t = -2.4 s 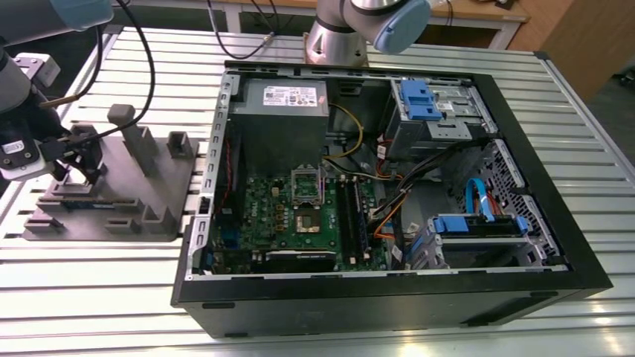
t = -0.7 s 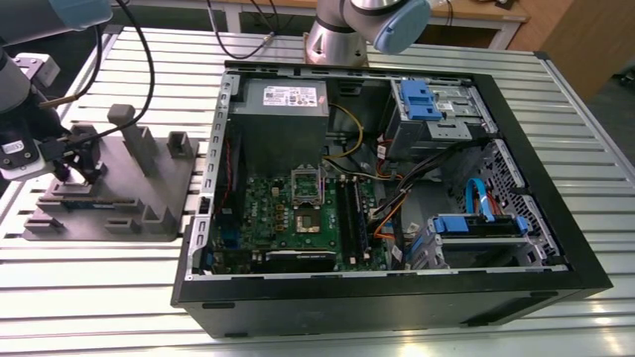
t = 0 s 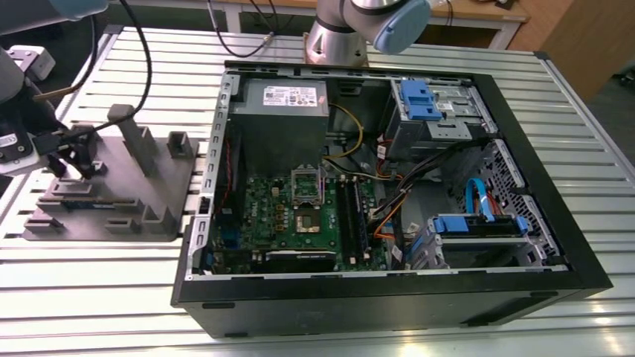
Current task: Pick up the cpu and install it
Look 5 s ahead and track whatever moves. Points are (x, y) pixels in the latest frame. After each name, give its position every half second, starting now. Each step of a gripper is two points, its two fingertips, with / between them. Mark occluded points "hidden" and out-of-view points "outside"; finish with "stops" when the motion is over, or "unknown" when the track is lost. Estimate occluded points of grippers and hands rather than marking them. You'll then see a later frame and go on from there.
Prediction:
silver square CPU: (72, 173) (67, 168) (62, 161) (56, 154) (51, 148) (49, 145) (49, 145) (48, 144) (46, 142) (45, 141) (38, 133)
gripper: (96, 179)/(73, 179) (92, 175)/(68, 174) (87, 169)/(63, 168) (82, 162)/(57, 161) (76, 155)/(50, 154) (75, 154)/(49, 153) (75, 154)/(49, 153) (74, 153)/(48, 152) (73, 151)/(47, 151) (71, 149)/(45, 148) (66, 143)/(39, 142)

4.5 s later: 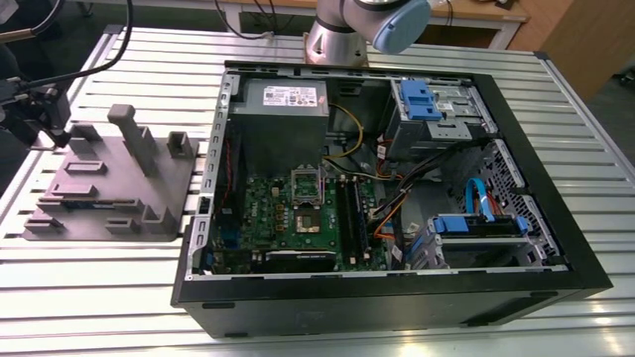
silver square CPU: (45, 141) (38, 133) (28, 123) (17, 111) (6, 95) hidden hidden hidden (8, 70) (22, 72) (36, 73)
gripper: (71, 149)/(45, 148) (66, 143)/(39, 142) (57, 132)/(29, 131) (47, 120)/(17, 119) (36, 107)/(5, 106) (24, 92)/outside (17, 84)/outside (21, 84)/outside (40, 84)/(7, 83) (56, 85)/(24, 84) (69, 85)/(36, 84)

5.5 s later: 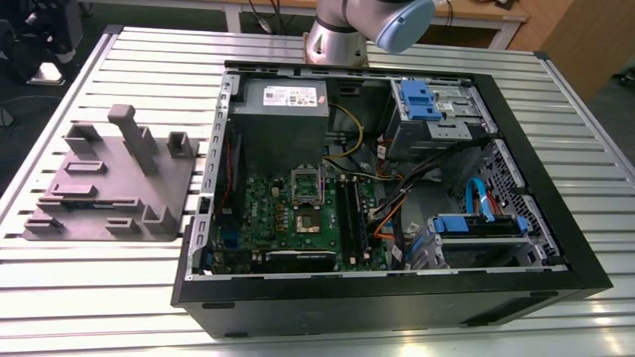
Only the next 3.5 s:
silver square CPU: (49, 73) (57, 74) (65, 74) (74, 74) (81, 74) (84, 74) stops
gripper: (79, 85)/(47, 84) (89, 85)/(57, 84) (98, 85)/(66, 84) (107, 85)/(75, 84) (108, 85)/(77, 84) (109, 85)/(77, 84) (111, 85)/(79, 84) (118, 85)/(86, 84)

